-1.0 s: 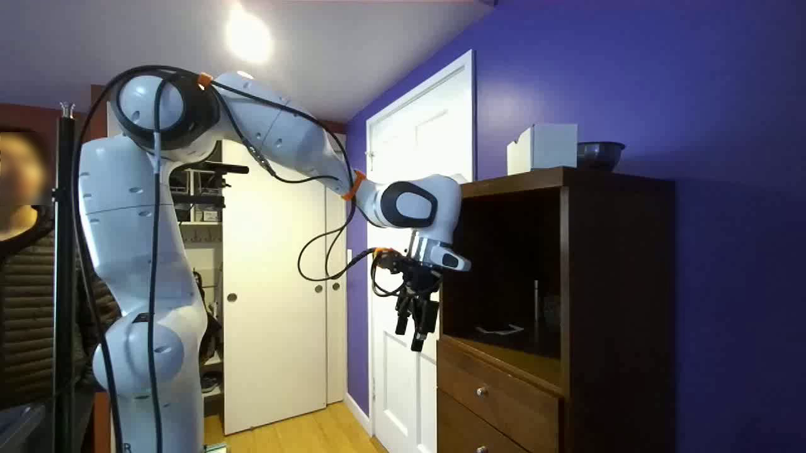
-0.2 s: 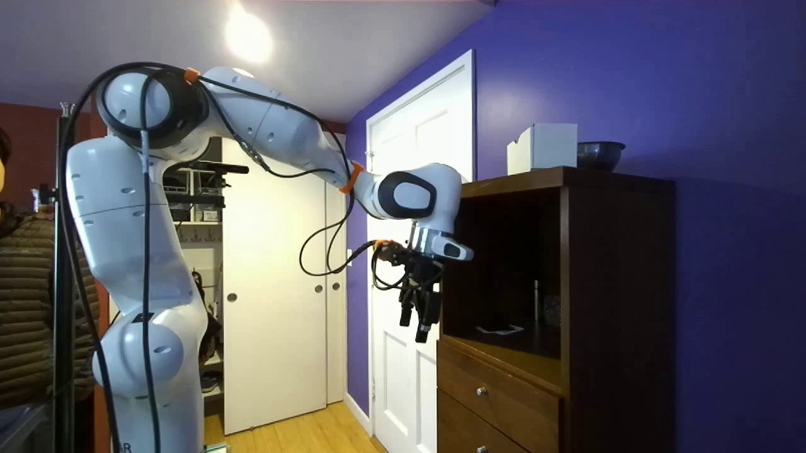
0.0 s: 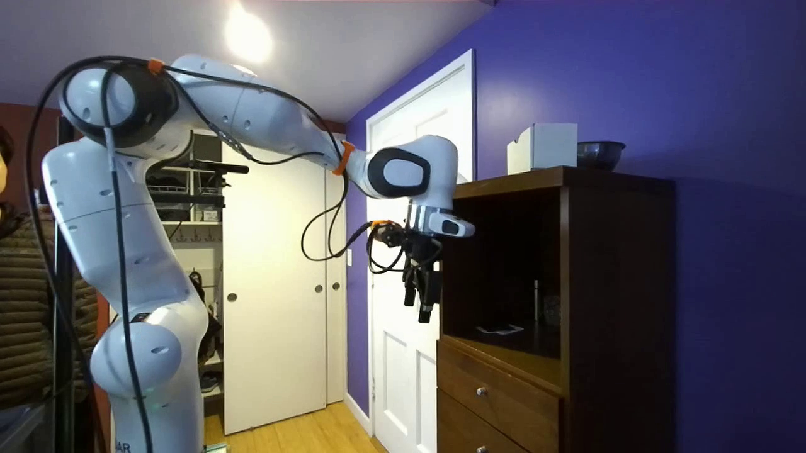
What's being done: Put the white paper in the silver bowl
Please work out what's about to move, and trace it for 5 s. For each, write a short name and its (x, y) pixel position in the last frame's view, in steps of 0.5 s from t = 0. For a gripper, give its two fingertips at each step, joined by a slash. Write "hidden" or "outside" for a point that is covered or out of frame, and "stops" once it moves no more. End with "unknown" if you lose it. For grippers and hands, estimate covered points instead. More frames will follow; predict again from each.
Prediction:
white paper: (455, 180) (455, 180) (455, 180) (455, 180) (455, 180) (455, 180) (455, 180) (455, 180) (456, 179) (462, 174) (476, 160)
gripper: (423, 322)/(410, 307) (411, 234)/(405, 219) (410, 183)/(404, 166) (409, 180)/(405, 163) (395, 170)/(401, 149) (423, 167)/(431, 149) (444, 168)/(453, 152) (448, 174)/(459, 160) (458, 180)/(463, 175) (464, 170)/(464, 170) (470, 152)/(470, 152)

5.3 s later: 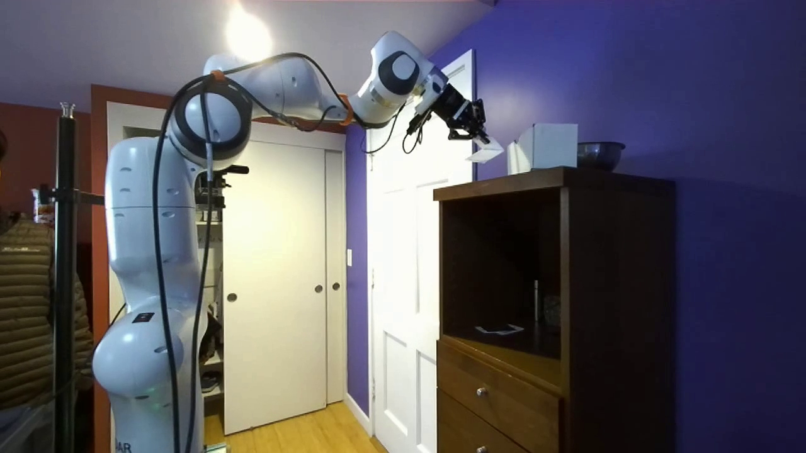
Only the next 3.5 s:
white paper: (485, 150) (516, 132) (549, 125) hidden hidden hidden hidden hidden
gripper: (489, 142)/(489, 141) (521, 118)/(521, 118) (554, 105)/(556, 102) (548, 117)/(560, 93) (510, 123)/(532, 90) (475, 96)/(503, 67) (466, 107)/(497, 87) (448, 120)/(477, 108)

